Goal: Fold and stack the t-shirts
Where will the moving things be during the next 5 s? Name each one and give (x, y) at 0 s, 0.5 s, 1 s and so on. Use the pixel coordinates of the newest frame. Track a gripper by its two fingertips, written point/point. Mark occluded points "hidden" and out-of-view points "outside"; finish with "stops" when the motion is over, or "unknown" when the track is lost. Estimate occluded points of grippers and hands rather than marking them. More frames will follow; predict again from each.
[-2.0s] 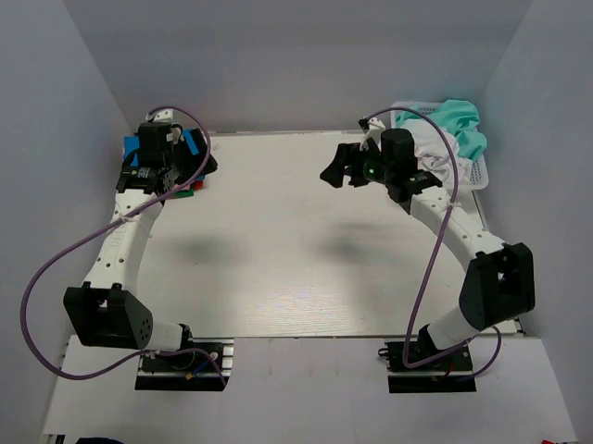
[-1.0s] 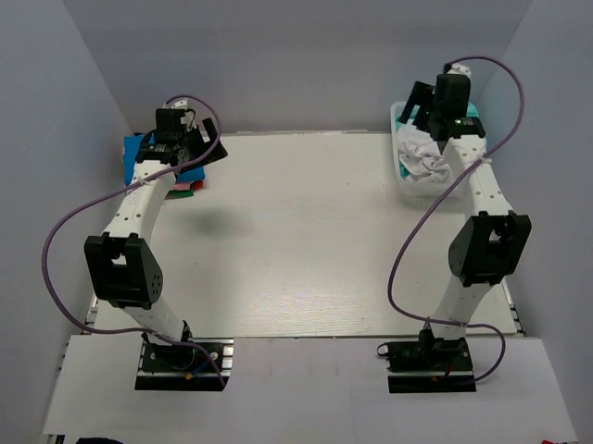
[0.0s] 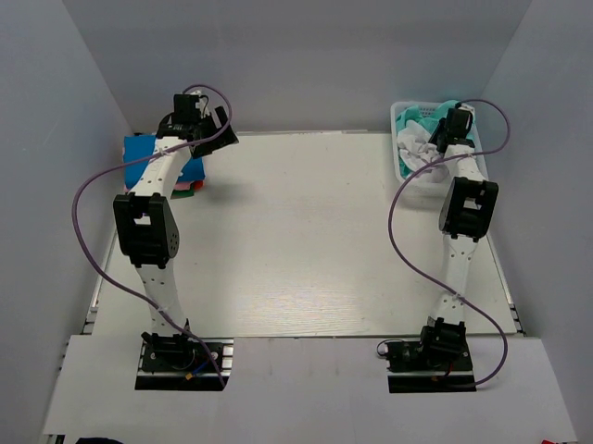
white t-shirt: (431, 153) (442, 130) (460, 94) (450, 115) (426, 154) (425, 155) (423, 154) (425, 140) (374, 86) (315, 196) (309, 223)
teal t-shirt: (437, 135) (438, 127) (439, 115) (437, 127) (445, 131) (445, 131) (445, 128) (443, 133) (440, 137) stops
robot's left gripper: (213, 151)/(237, 140) (219, 149)/(242, 139) (221, 148)/(244, 139) (222, 145)/(244, 136) (223, 147)/(245, 137) (225, 151)/(247, 141) (226, 155)/(248, 145) (226, 156)/(248, 146) (224, 151)/(246, 143) (197, 172)/(224, 162) (212, 235)/(237, 223)
robot's right gripper: (433, 144)/(439, 147) (447, 111)/(447, 111) (495, 21)/(495, 21) (484, 36)/(485, 36) (454, 77)/(484, 85) (429, 133)/(456, 142) (425, 169)/(428, 170) (441, 124)/(441, 124) (395, 34)/(395, 34) (345, 138)/(361, 137) (347, 205)/(372, 202)

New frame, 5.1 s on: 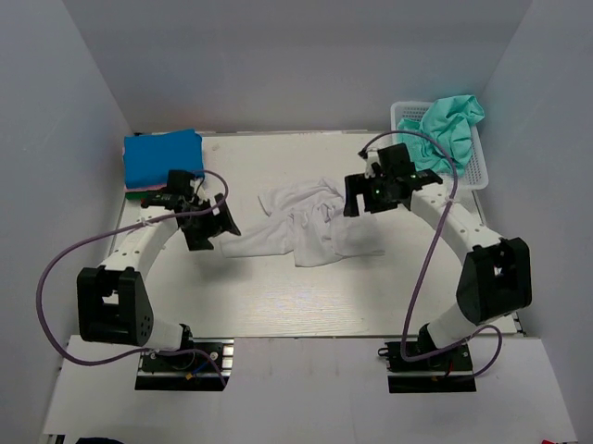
white t-shirt: (309, 225) (309, 225) (309, 225) (308, 223) (296, 206) (295, 171) (292, 147) (296, 189) (313, 235) (310, 223) (310, 228)
robot's left gripper: (214, 246)/(239, 233) (221, 243)/(237, 228) (213, 247)/(227, 233) (224, 240)/(224, 240) (207, 165)/(207, 165) (175, 109)/(175, 109) (90, 69)/(90, 69) (140, 57)/(140, 57) (217, 158)/(217, 158) (230, 152)/(230, 152) (221, 166)/(221, 166)
robot's right gripper: (344, 214)/(369, 209) (299, 257)/(314, 238) (295, 268)/(306, 252) (303, 252)/(303, 252) (350, 179)/(350, 179) (405, 120)/(405, 120) (473, 80)/(473, 80) (451, 46)/(451, 46) (387, 131)/(387, 131) (365, 154)/(365, 154) (376, 170)/(376, 170)

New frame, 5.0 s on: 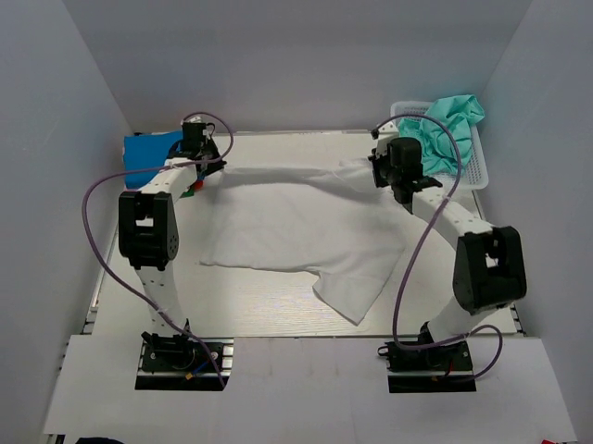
white t-shirt: (310, 228) (310, 237) (310, 238) (310, 238) (310, 238) (310, 238) (310, 238) (310, 237) (311, 233) (307, 216) (307, 216)
robot's left gripper: (221, 166)/(221, 166) (208, 188)/(210, 187) (187, 198)/(211, 184) (216, 182)/(237, 168) (218, 194)/(239, 181) (215, 199)/(237, 186) (209, 202)/(232, 190) (215, 196)/(239, 185) (216, 202)/(239, 191) (211, 200)/(235, 189) (205, 199)/(230, 187)
robot's right gripper: (376, 170)/(376, 170) (370, 218)/(371, 218) (347, 226)/(372, 219) (334, 202)/(359, 201) (355, 223)/(358, 223) (350, 243)/(354, 241) (339, 242)/(365, 235) (349, 217)/(375, 220) (350, 210)/(375, 212) (344, 190)/(368, 189) (342, 187)/(368, 183)

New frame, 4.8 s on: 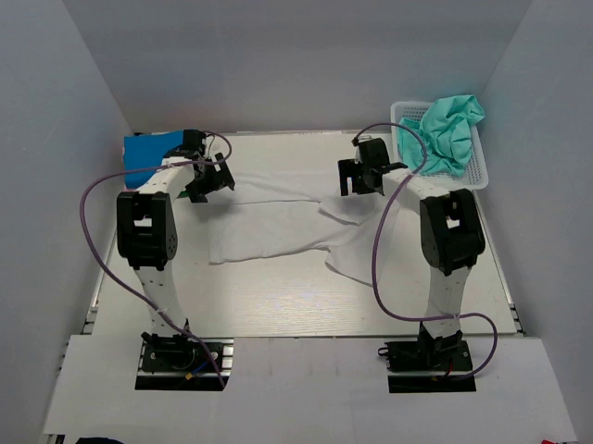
robot's left gripper: (208, 200)/(232, 189) (199, 210)/(224, 196) (187, 246)/(212, 230) (189, 260)/(213, 242) (202, 267)/(216, 254) (211, 266)/(212, 265) (213, 267)/(213, 267) (213, 253)/(213, 253) (214, 219)/(214, 219) (203, 266)/(214, 258) (206, 262)/(217, 253)
robot's right gripper: (343, 191)/(368, 188) (339, 200)/(364, 194) (353, 217)/(380, 215) (360, 243)/(388, 245) (360, 257)/(388, 259) (359, 264)/(388, 267) (356, 283)/(381, 284) (367, 270)/(367, 270) (362, 211)/(362, 211) (357, 222)/(357, 222) (356, 223)/(356, 223)

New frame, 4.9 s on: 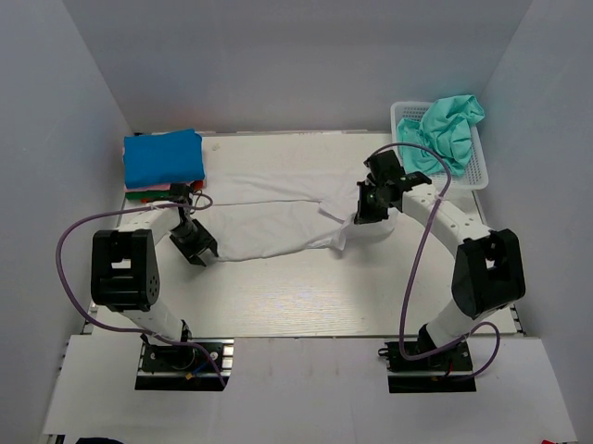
white t-shirt: (301, 212) (301, 211) (301, 210) (300, 202) (301, 194) (300, 194) (291, 204) (281, 219) (280, 223) stops
robot's left gripper: (205, 265)/(216, 256) (214, 261)/(214, 261) (213, 243)/(213, 243) (212, 210)/(212, 210) (209, 181)/(220, 170) (220, 177)/(239, 160) (227, 202)/(247, 188) (248, 288)/(274, 276) (279, 305)/(305, 295) (292, 282)/(321, 278) (258, 282)/(288, 283)
robot's right gripper: (356, 222)/(356, 222) (356, 225)/(356, 225) (357, 218)/(357, 218) (361, 190)/(361, 190) (348, 159)/(367, 163) (340, 175)/(365, 179) (335, 195)/(359, 200) (308, 166)/(328, 168) (294, 161)/(313, 163) (294, 163)/(314, 163) (305, 171)/(327, 169)

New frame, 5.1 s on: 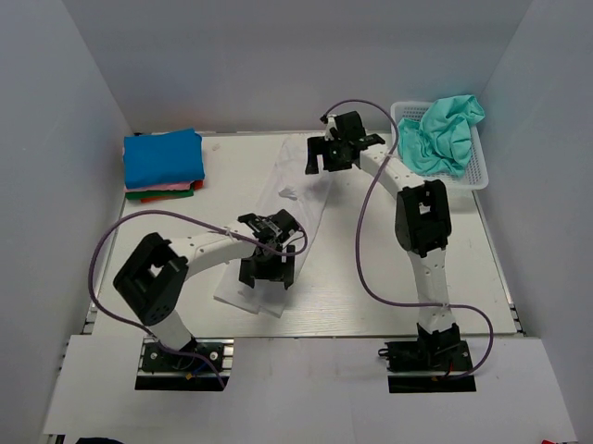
white t-shirt: (280, 225) (282, 229) (300, 224) (301, 224) (301, 224) (301, 224) (301, 224) (302, 211) (303, 198) (304, 191) (304, 190)
robot's left gripper: (255, 286)/(285, 287) (258, 300)/(288, 302) (298, 291)/(326, 290) (272, 272)/(302, 274) (248, 309)/(277, 306) (261, 307)/(274, 305) (277, 303)/(277, 303) (285, 274)/(285, 274) (283, 221)/(283, 221) (284, 191)/(284, 191) (261, 180)/(286, 172)
robot's right gripper: (306, 173)/(328, 170) (303, 187)/(325, 184) (307, 170)/(328, 168) (317, 163)/(341, 160) (323, 279)/(348, 275) (323, 298)/(343, 296) (329, 300)/(329, 300) (324, 275)/(324, 275) (326, 214)/(326, 214) (329, 192)/(329, 192) (314, 179)/(338, 180)

